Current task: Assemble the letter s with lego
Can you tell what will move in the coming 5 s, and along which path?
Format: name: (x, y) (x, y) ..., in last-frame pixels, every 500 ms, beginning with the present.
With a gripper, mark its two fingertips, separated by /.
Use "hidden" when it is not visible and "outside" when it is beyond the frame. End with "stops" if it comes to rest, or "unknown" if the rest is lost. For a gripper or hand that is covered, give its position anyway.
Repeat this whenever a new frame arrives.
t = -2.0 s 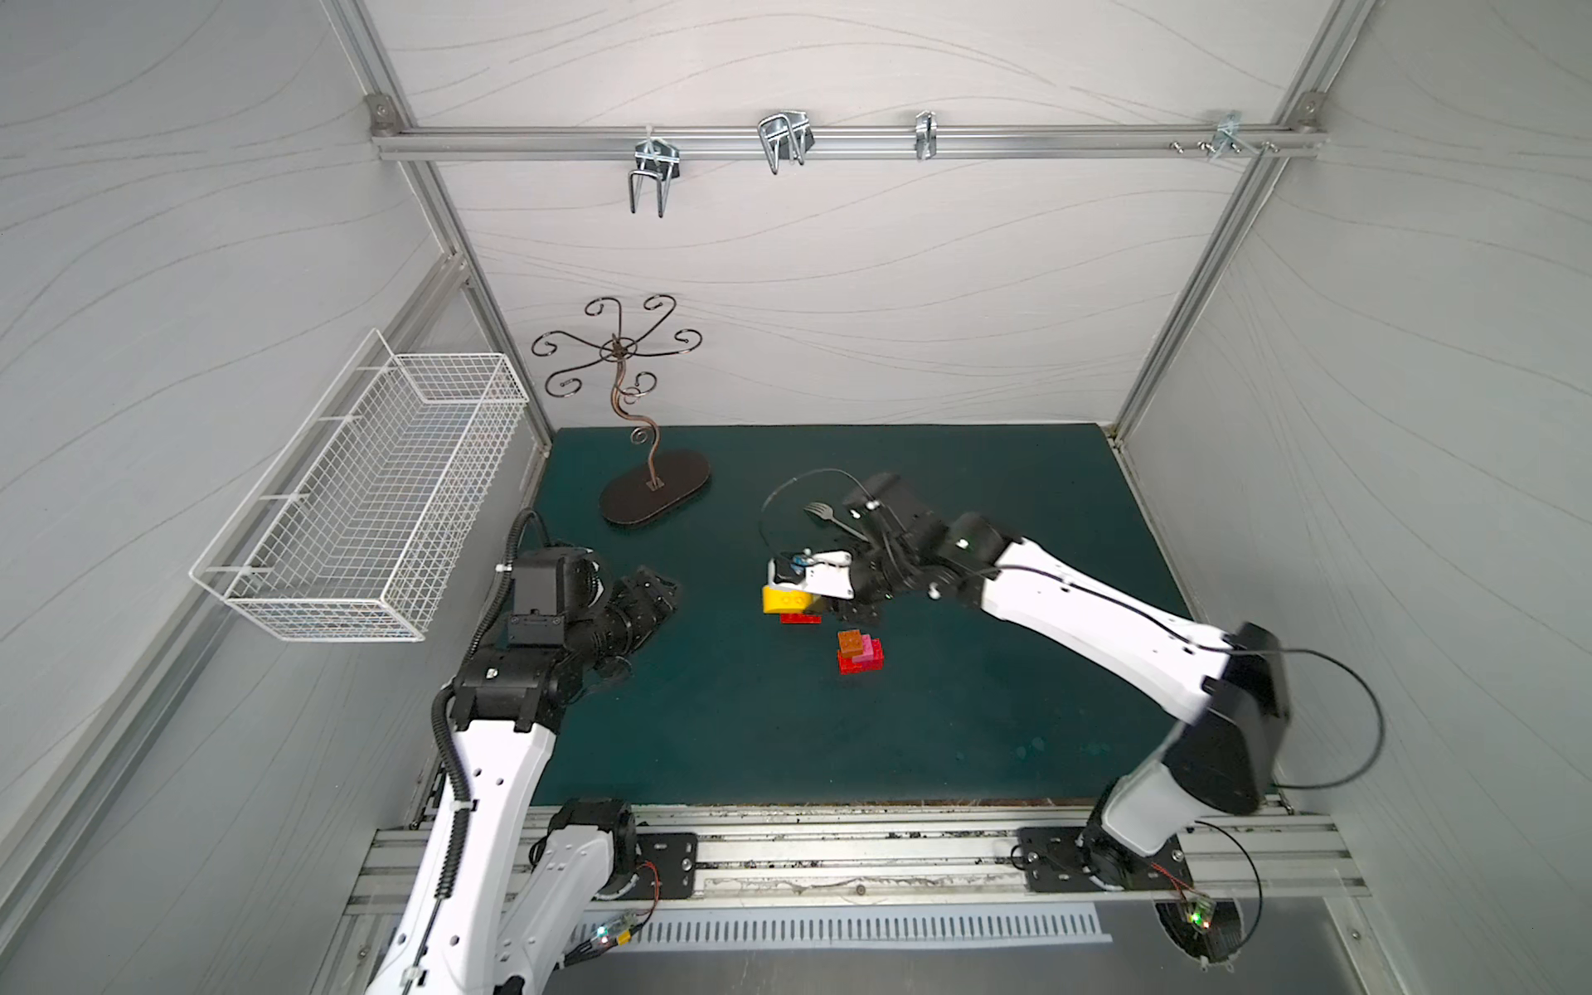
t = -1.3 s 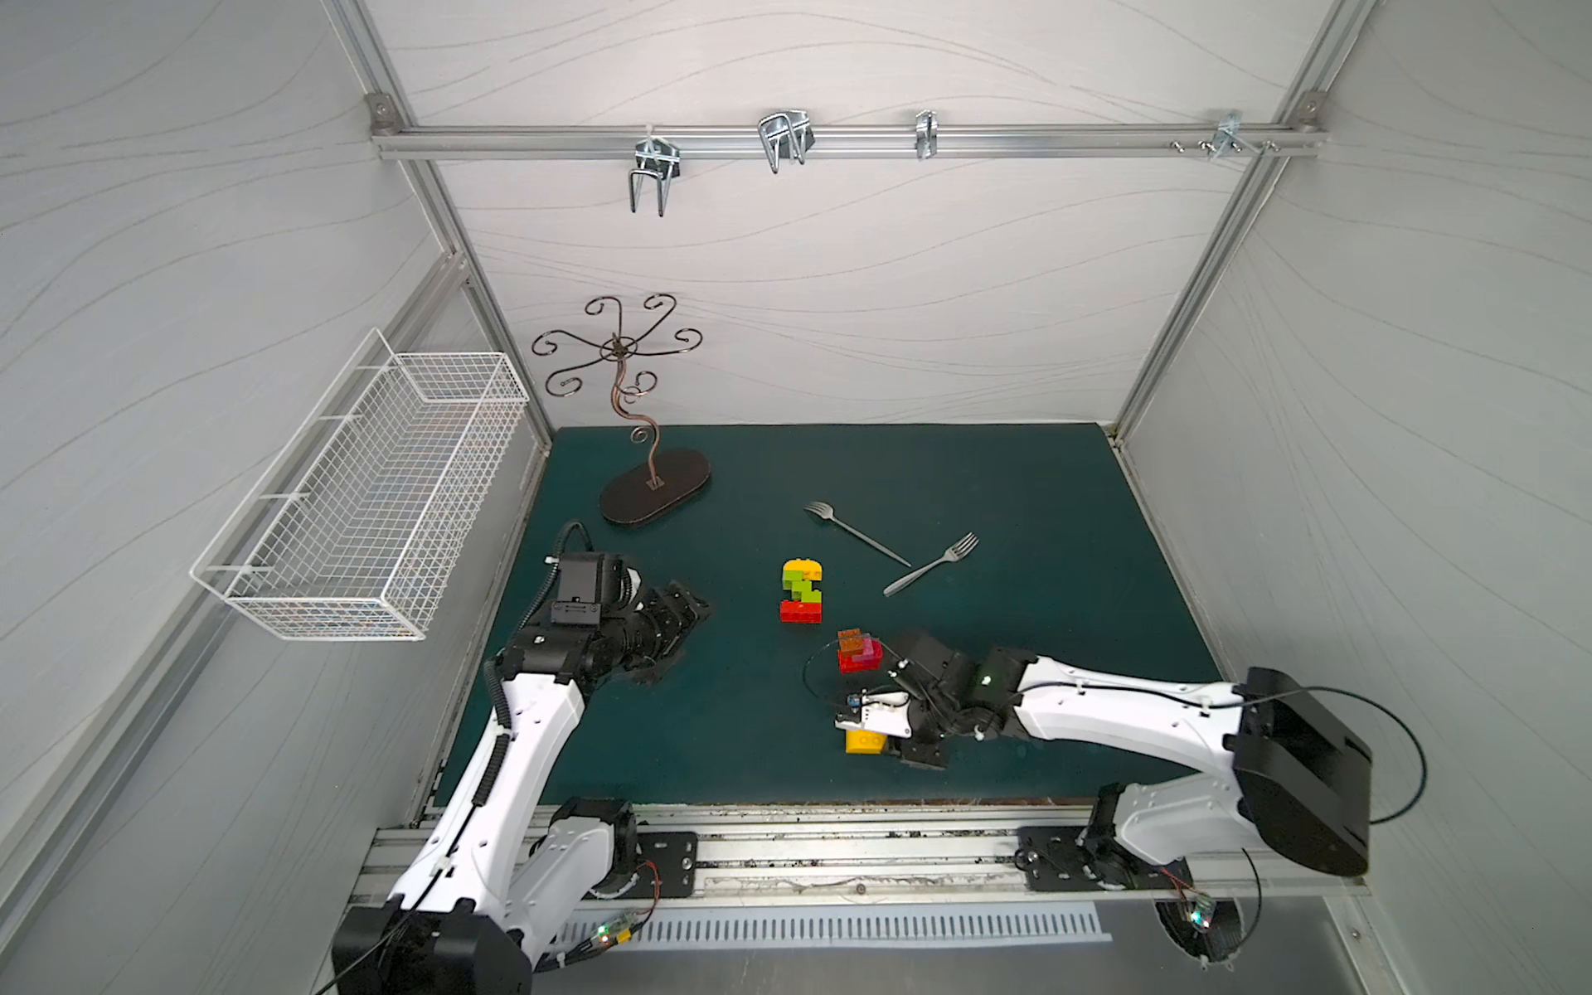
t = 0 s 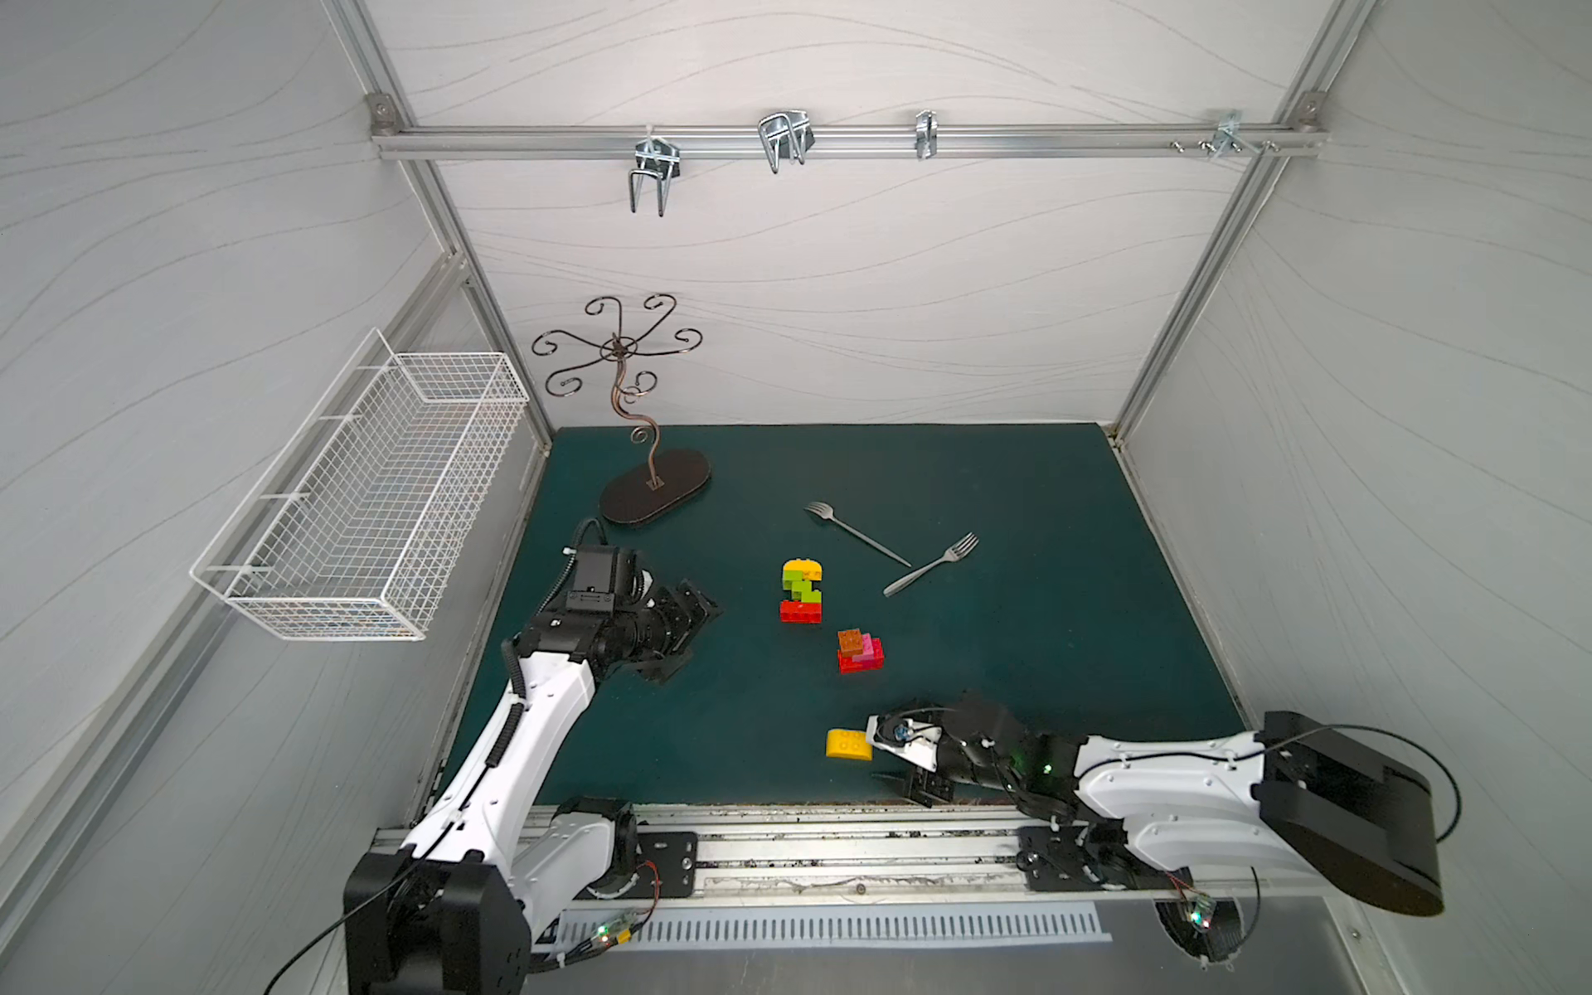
yellow lego brick: (848, 744) (847, 742) (846, 740) (848, 729) (859, 679) (871, 629) (870, 624) (865, 630) stops
robot's left gripper: (691, 648)/(723, 609) (696, 644)/(727, 606) (699, 641)/(729, 603) (716, 632)/(745, 594) (802, 633)/(823, 593) (821, 651)/(839, 611) (833, 659)/(850, 620) (840, 658)/(855, 622) stops
robot's right gripper: (876, 768)/(888, 713) (868, 768)/(875, 723) (859, 762)/(864, 728) (855, 711)/(858, 690) (901, 600)/(902, 580) (894, 626)/(891, 607) (882, 635)/(879, 618) stops

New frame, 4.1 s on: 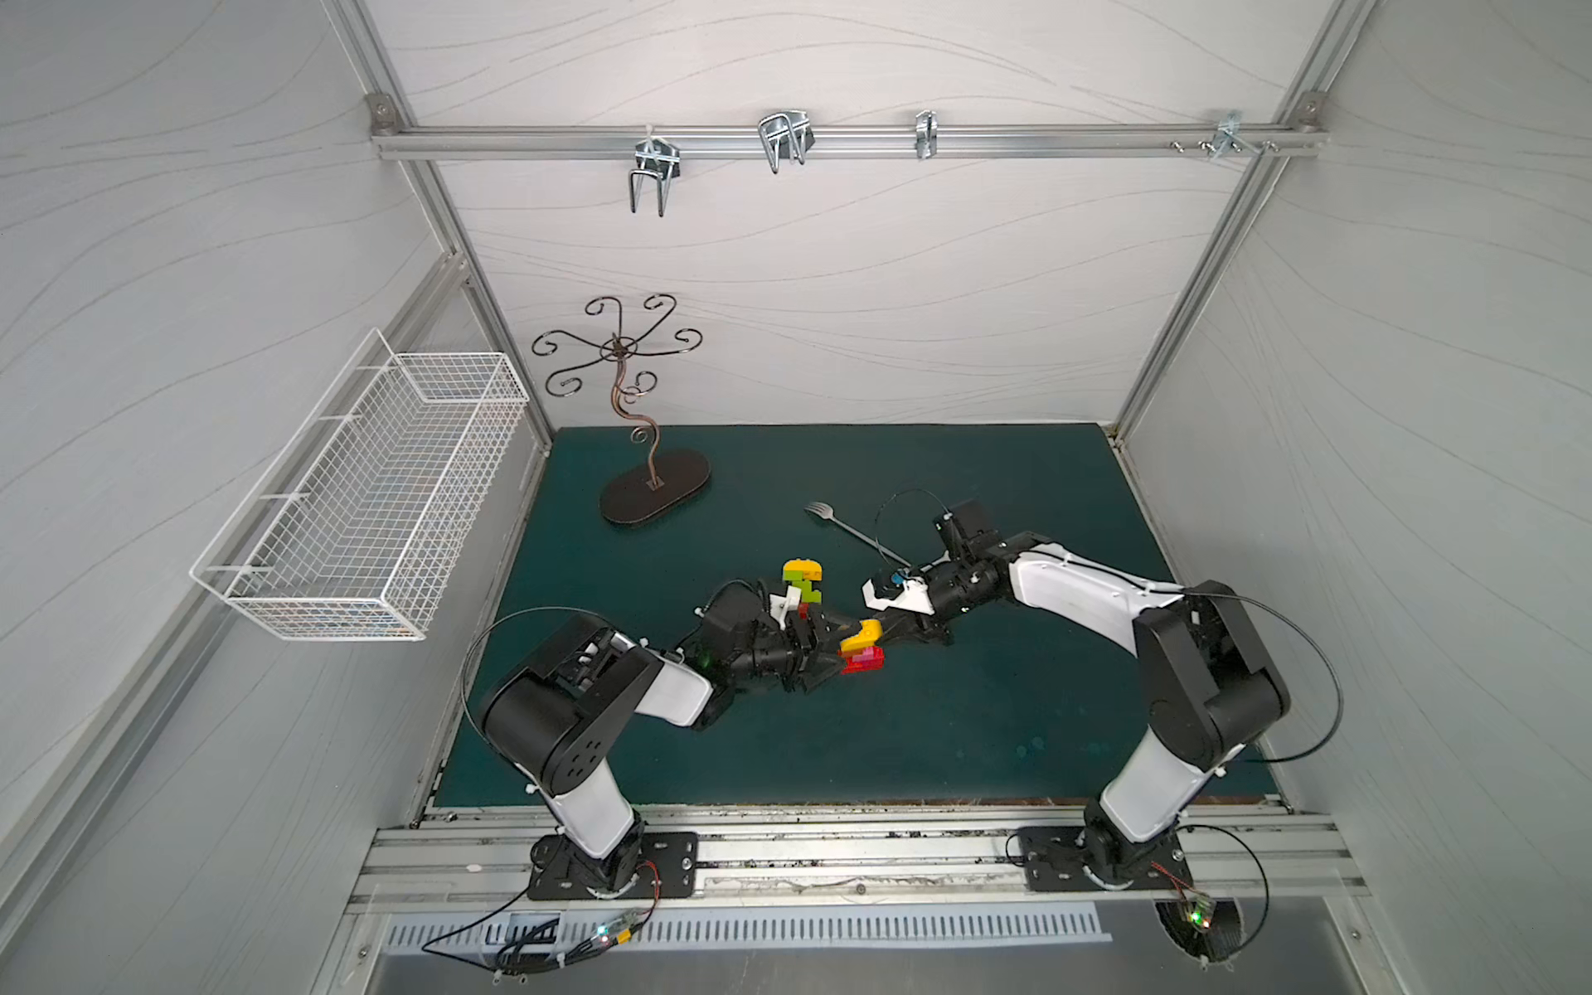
robot's left gripper: (847, 659)/(860, 628) (850, 657)/(862, 630) (851, 656)/(863, 630) (848, 658)/(863, 631) (849, 656)/(862, 633) (852, 655)/(863, 636) (853, 653)/(863, 636) (851, 660)/(865, 635) (847, 665)/(865, 636) (849, 644)/(870, 614) (811, 638)/(835, 608)
robot's right gripper: (877, 641)/(873, 623) (873, 638)/(869, 620) (874, 639)/(870, 621) (877, 644)/(874, 626) (878, 644)/(874, 626) (878, 644)/(875, 626) (880, 643)/(876, 625) (880, 642)/(878, 624) (883, 647)/(878, 613) (906, 629)/(912, 568) (919, 627)/(943, 572)

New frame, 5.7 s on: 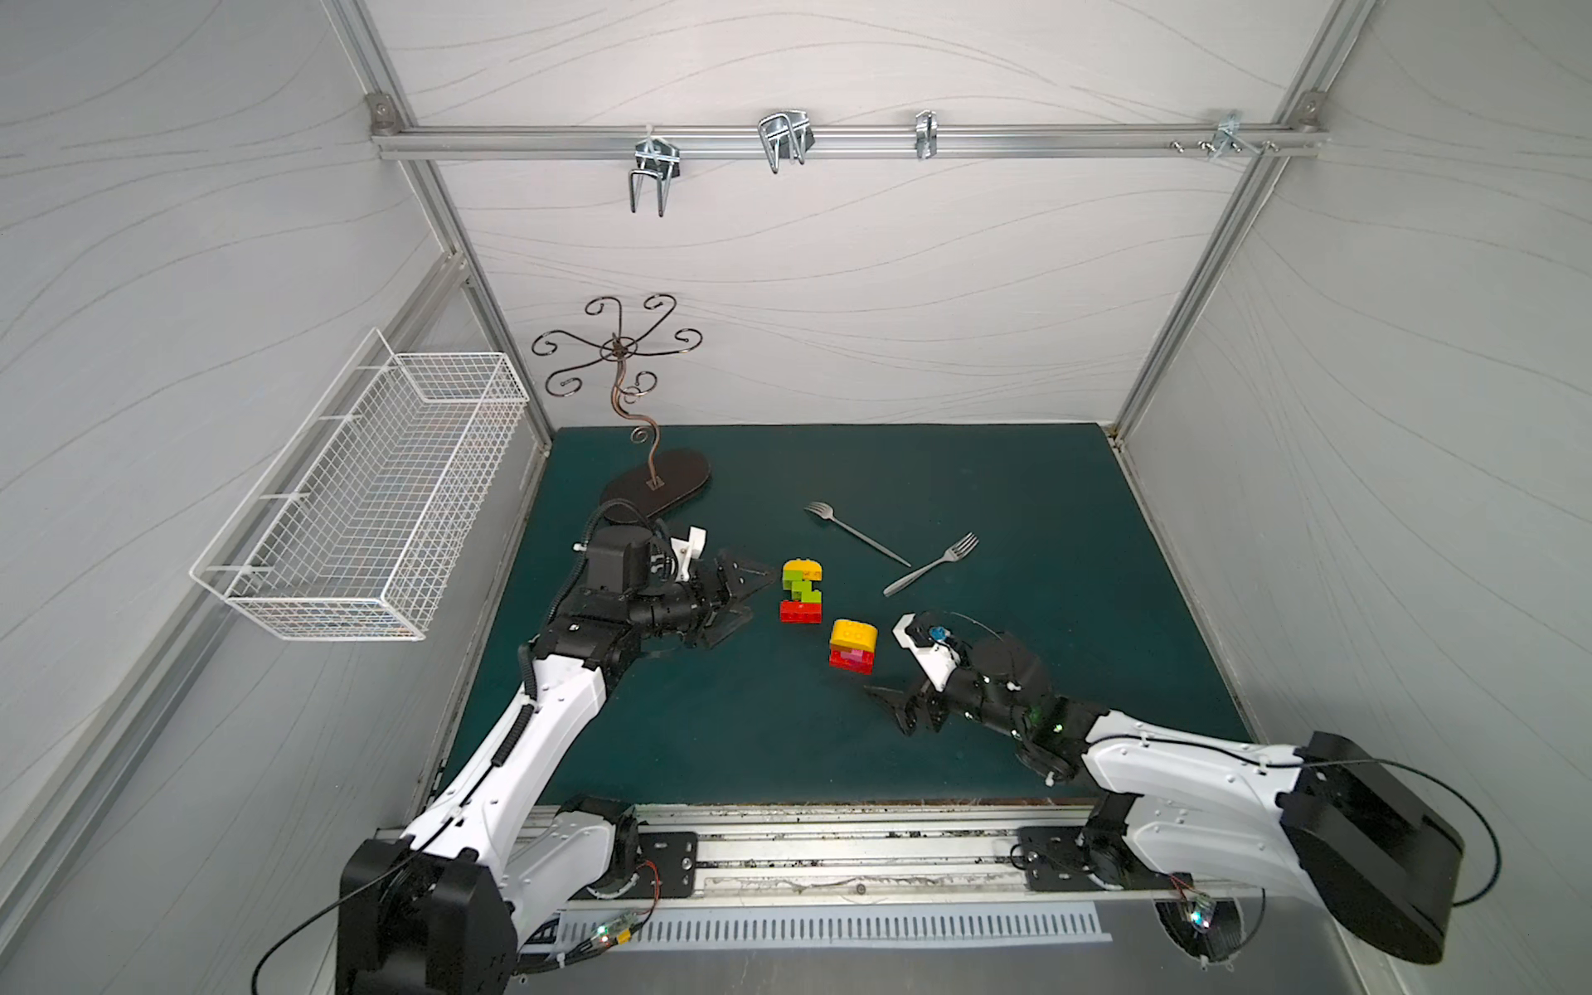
yellow lego brick: (853, 634) (853, 634) (853, 634) (854, 628) (859, 598) (864, 568) (861, 577) (861, 610) stops
red, pink and orange lego stack: (853, 654) (853, 654) (853, 654) (853, 649) (854, 625) (855, 601) (856, 615) (860, 649) stops
robot's left gripper: (750, 609)/(774, 576) (749, 606)/(772, 571) (747, 606)/(769, 571) (747, 605)/(769, 571) (747, 605)/(769, 571) (743, 604)/(765, 570) (741, 602)/(763, 570) (740, 602)/(762, 570) (739, 602)/(761, 570) (737, 604)/(759, 572) (658, 569)/(707, 547)
robot's right gripper: (869, 685)/(904, 637) (859, 704)/(890, 656) (862, 683)/(885, 641) (858, 681)/(871, 652) (860, 671)/(867, 655) (874, 625)/(880, 612) (874, 636)/(879, 634) (874, 662)/(880, 666) (873, 668)/(880, 673) (872, 662)/(889, 674) (919, 621)/(967, 619)

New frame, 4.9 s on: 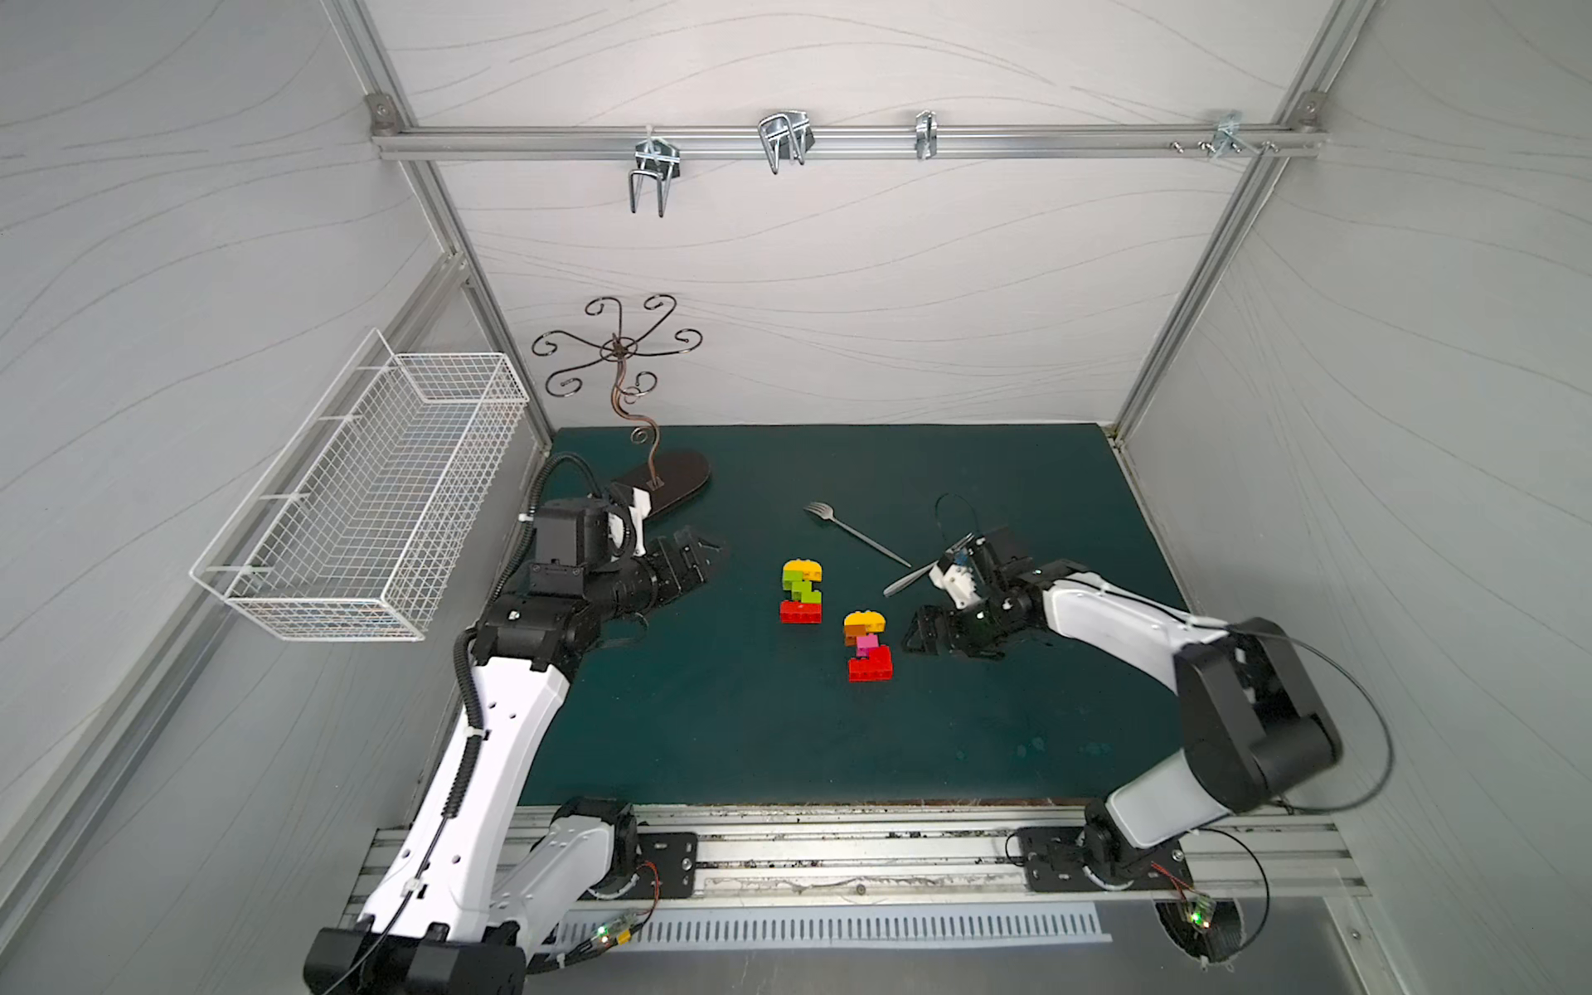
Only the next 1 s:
robot's left gripper: (676, 573)/(721, 549) (587, 611)/(645, 584) (550, 636)/(609, 604)
robot's right gripper: (908, 642)/(953, 644) (987, 575)/(1045, 566) (1013, 563)/(1071, 564)

